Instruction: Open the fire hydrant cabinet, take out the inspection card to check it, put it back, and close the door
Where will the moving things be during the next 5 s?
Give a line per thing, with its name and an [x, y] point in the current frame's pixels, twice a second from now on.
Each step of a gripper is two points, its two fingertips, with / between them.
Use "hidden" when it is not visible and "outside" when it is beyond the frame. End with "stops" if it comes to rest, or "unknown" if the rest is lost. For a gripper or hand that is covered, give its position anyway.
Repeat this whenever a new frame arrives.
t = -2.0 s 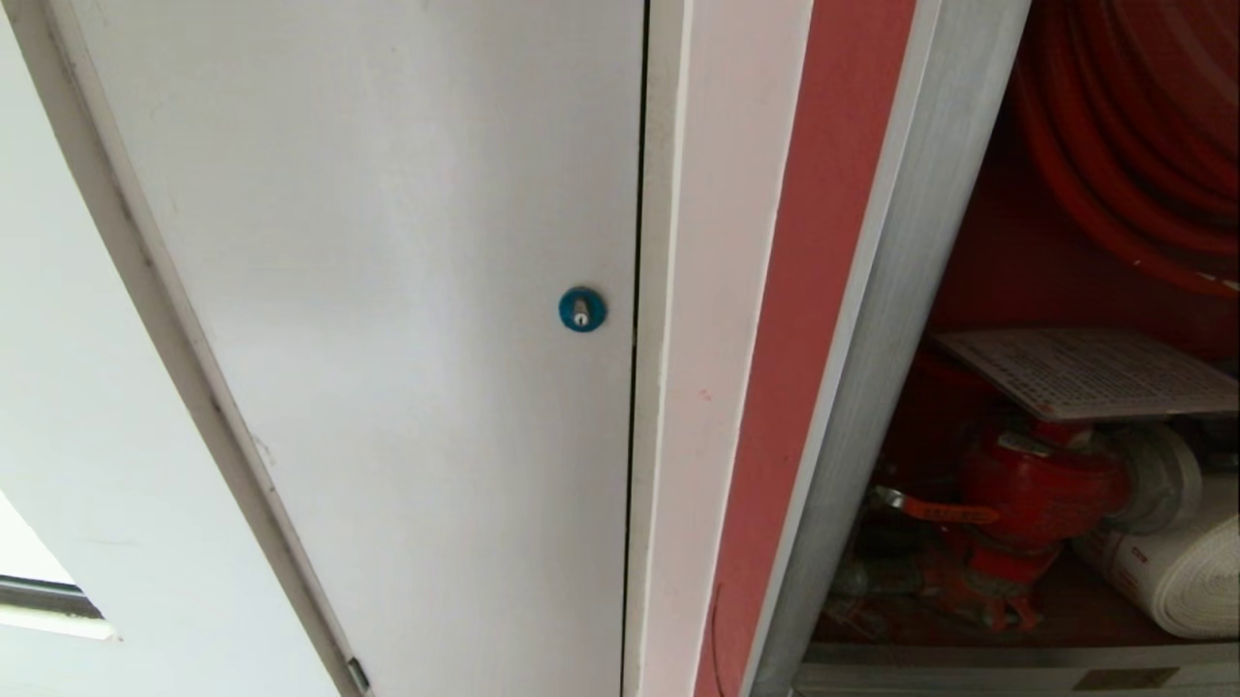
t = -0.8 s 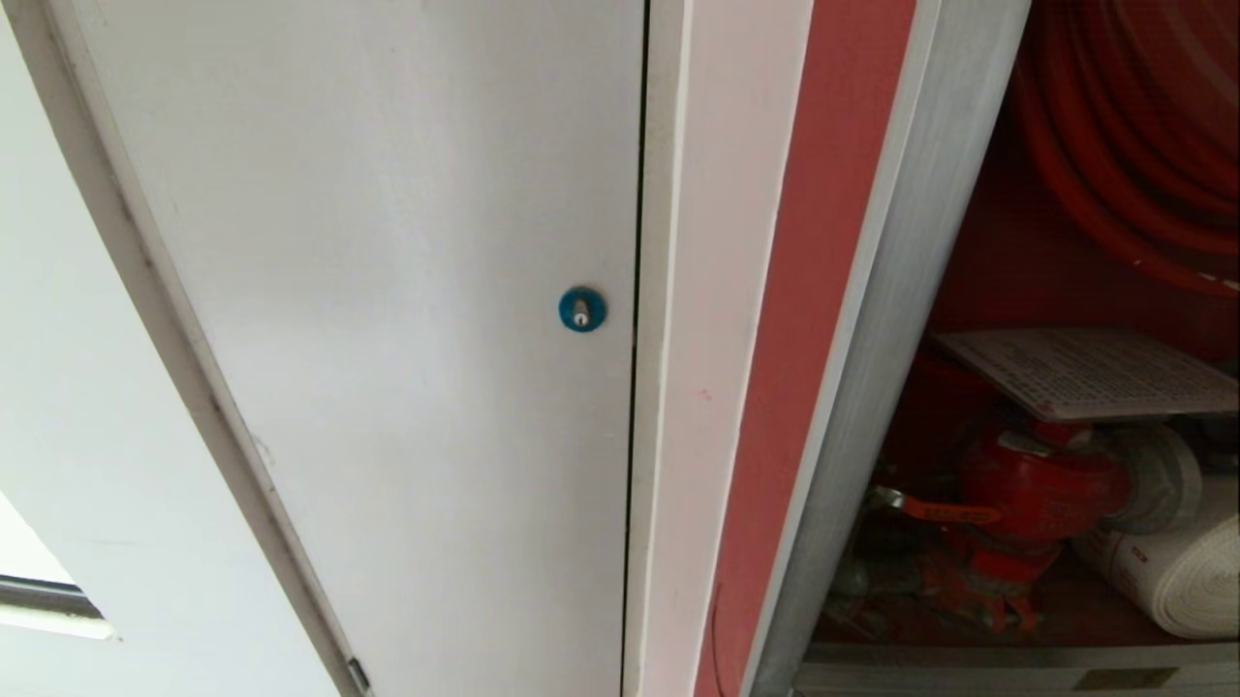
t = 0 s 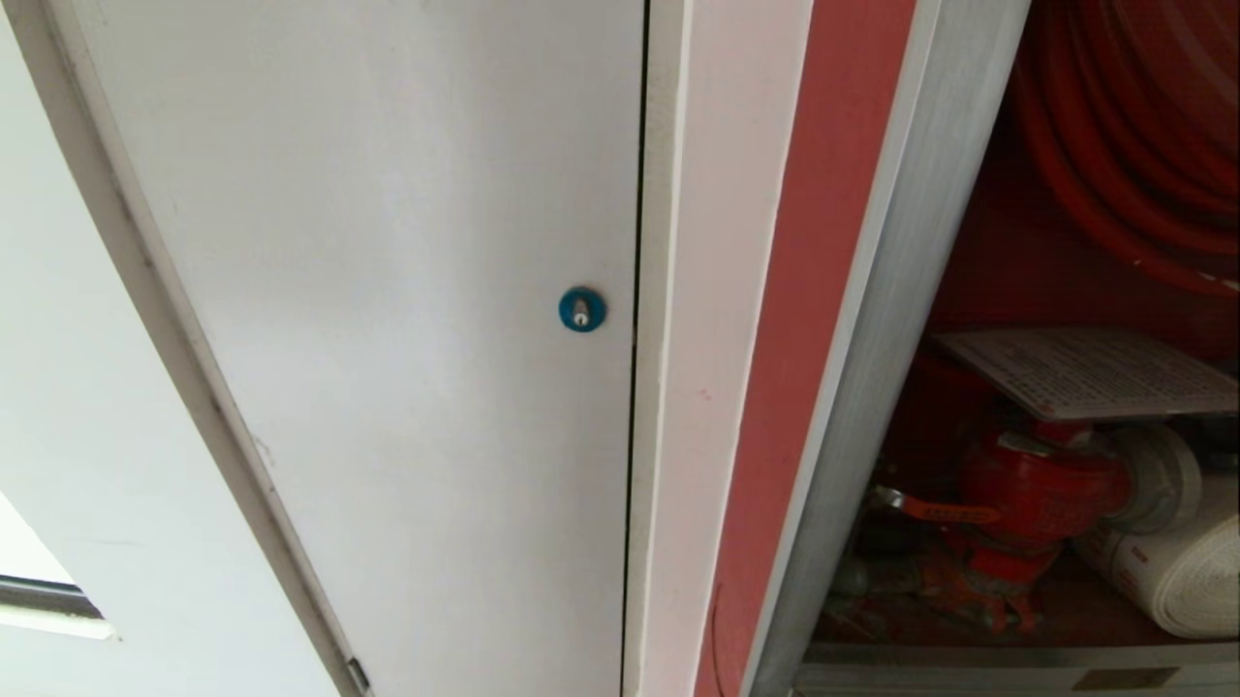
inspection card in plastic sleeve: [1091, 370] [1091, 370] [1091, 370] [1091, 370] [1091, 370] [1094, 370] [1113, 370] [1131, 383] [1151, 406] [1171, 431] [1197, 465]
right gripper: outside outside outside outside outside [1181, 415]/[1185, 454] [1160, 398]/[1161, 417] outside outside outside outside

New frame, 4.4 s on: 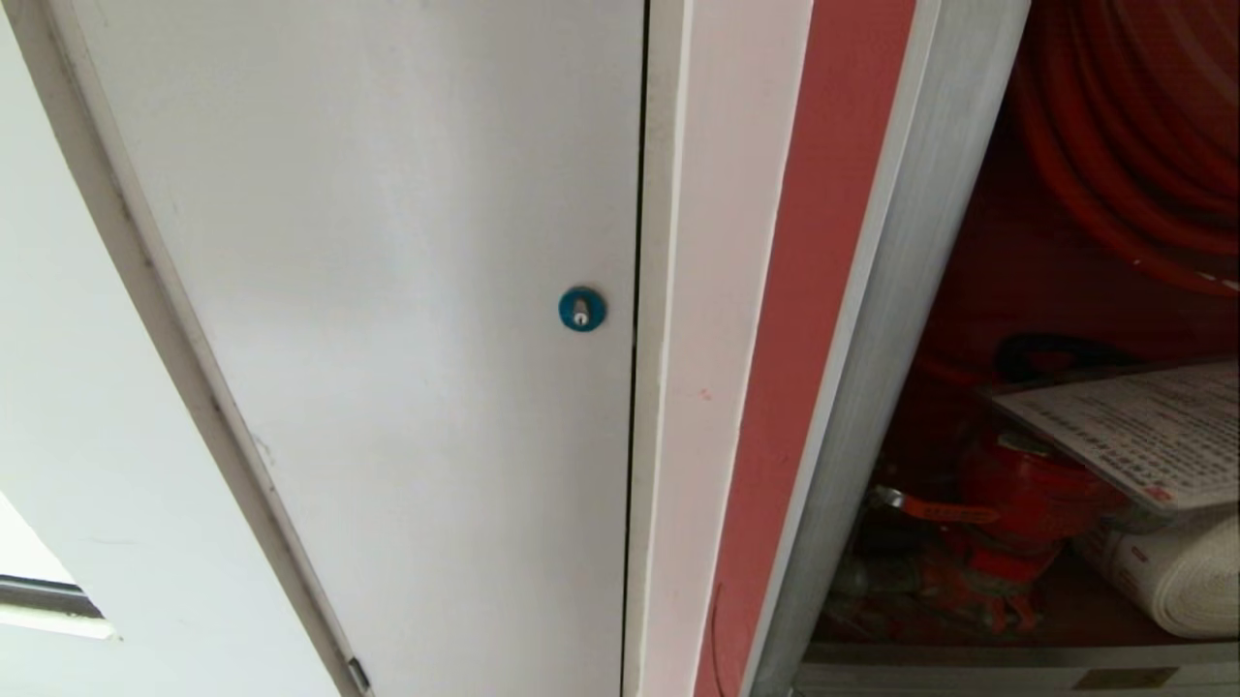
inspection card in plastic sleeve: [1166, 424] [1192, 458] [1218, 492] [1231, 502] [1196, 417] [1080, 376] [911, 363] [770, 357] [747, 382] [724, 407] [729, 426]
right gripper: outside outside outside outside outside outside outside [819, 590]/[831, 600] [808, 628]/[819, 637] [796, 666]/[808, 674] [783, 694]/[795, 695]

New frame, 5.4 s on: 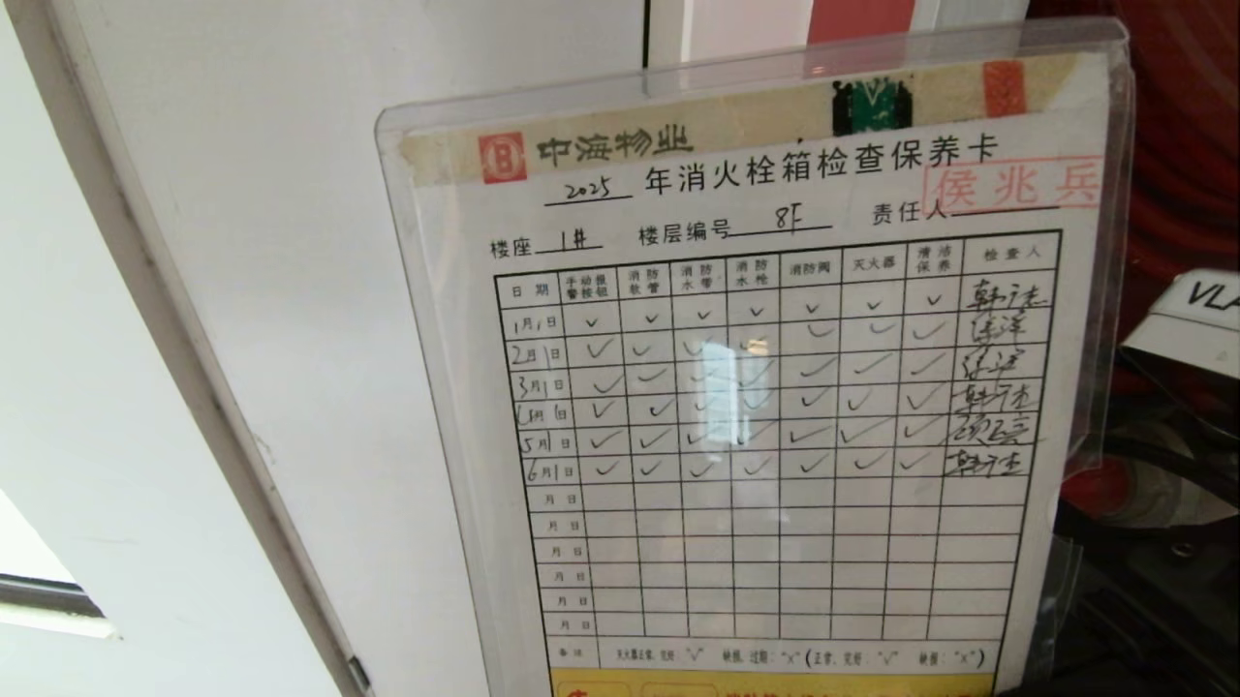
inspection card in plastic sleeve: [758, 426] [787, 424] [763, 414] [620, 396] [579, 434] [685, 445] [852, 442] [1023, 439] [1161, 453] [1161, 420] [1162, 388]
right gripper: [810, 695]/[821, 695] [835, 695]/[847, 695] [810, 695]/[821, 695] [744, 695]/[756, 695] [713, 695]/[725, 695] [771, 695]/[783, 695] [926, 681]/[937, 683] [1087, 663]/[1097, 669] [1213, 637]/[1223, 645] outside outside

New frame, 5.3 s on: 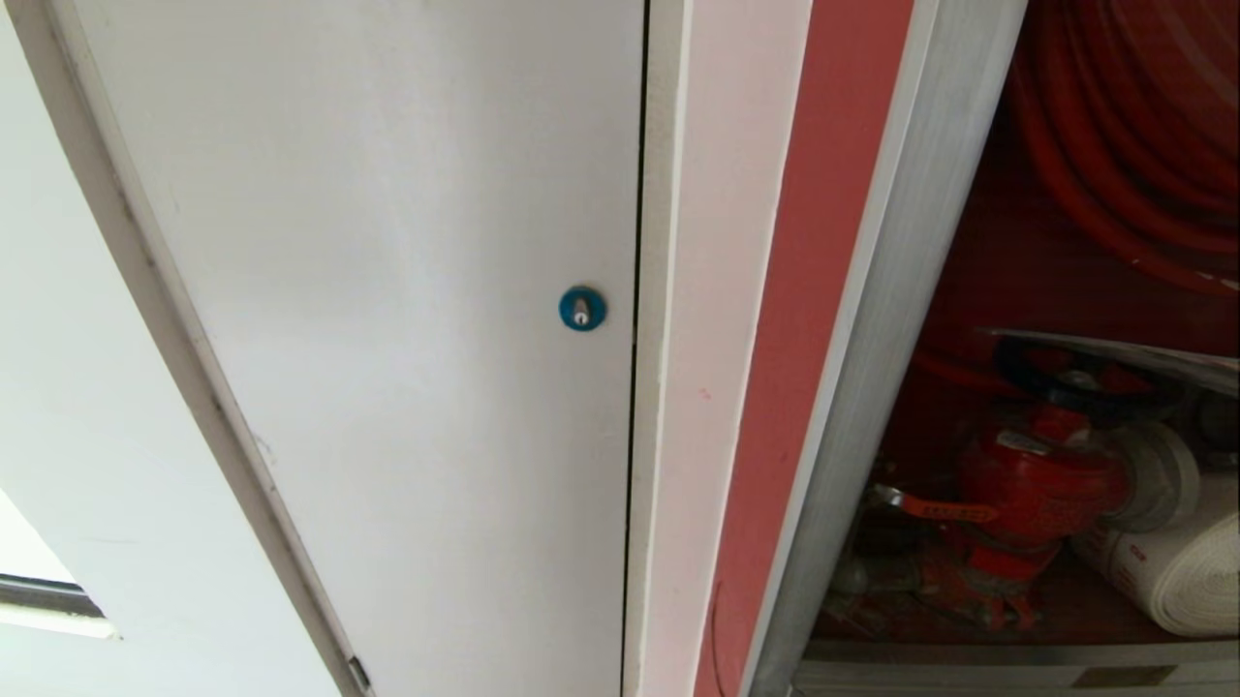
inspection card in plastic sleeve: [1162, 366] [1186, 353] [1191, 343] [1174, 335] [1137, 332] [1097, 330] [1098, 329] [1106, 337] [1106, 352] [1107, 362] [1108, 366]
right gripper: outside outside outside [1197, 337]/[1197, 348] [1167, 337]/[1167, 348] [1140, 337]/[1140, 348] [1147, 346]/[1147, 357] [1151, 358]/[1151, 370] [1150, 369]/[1150, 382] [1151, 379]/[1154, 410] [1174, 394]/[1178, 441]

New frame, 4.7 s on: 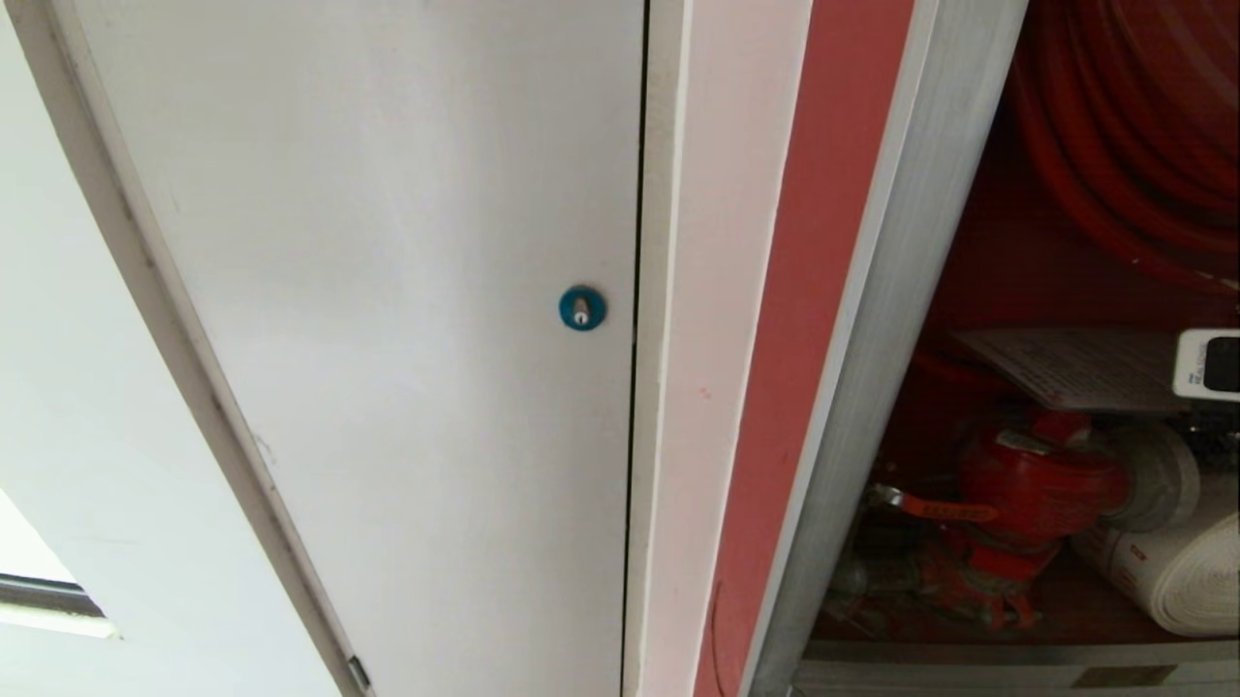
right gripper: [1153, 383]/[1157, 426] [1190, 403]/[1193, 453] outside outside outside outside outside outside outside outside outside

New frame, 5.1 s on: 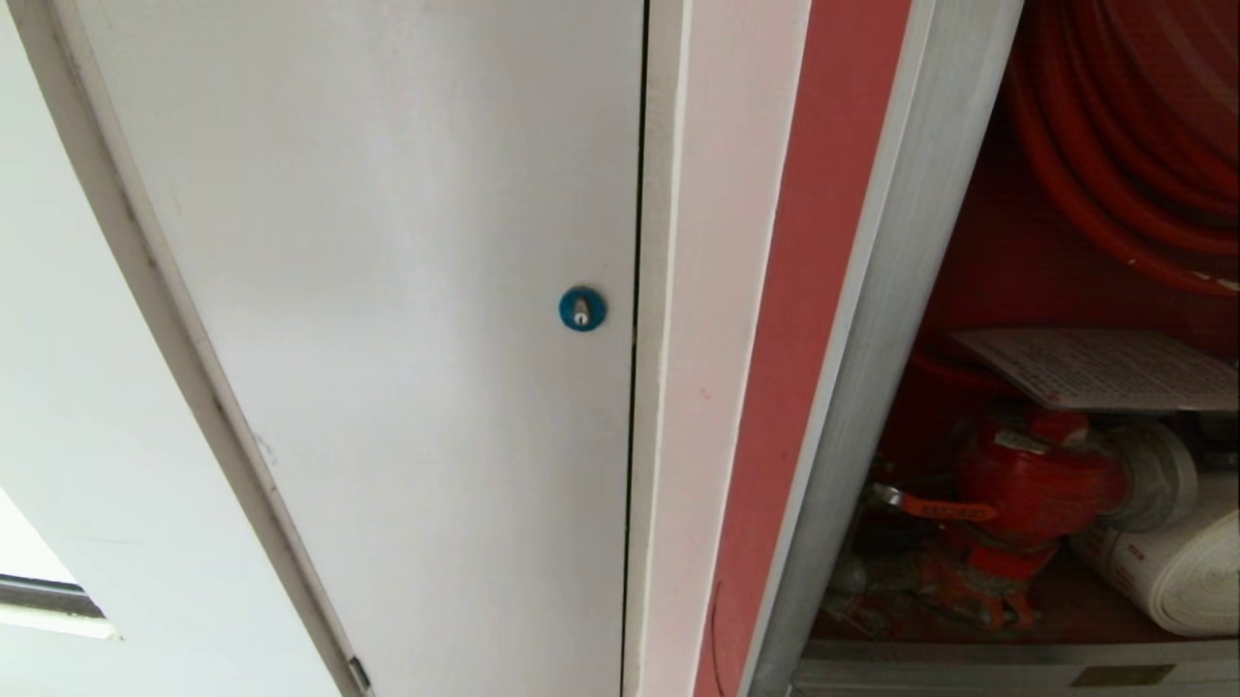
inspection card in plastic sleeve: [1108, 366] [1108, 366] [1073, 344] [1011, 312] [951, 279] [906, 256] [872, 242] stops

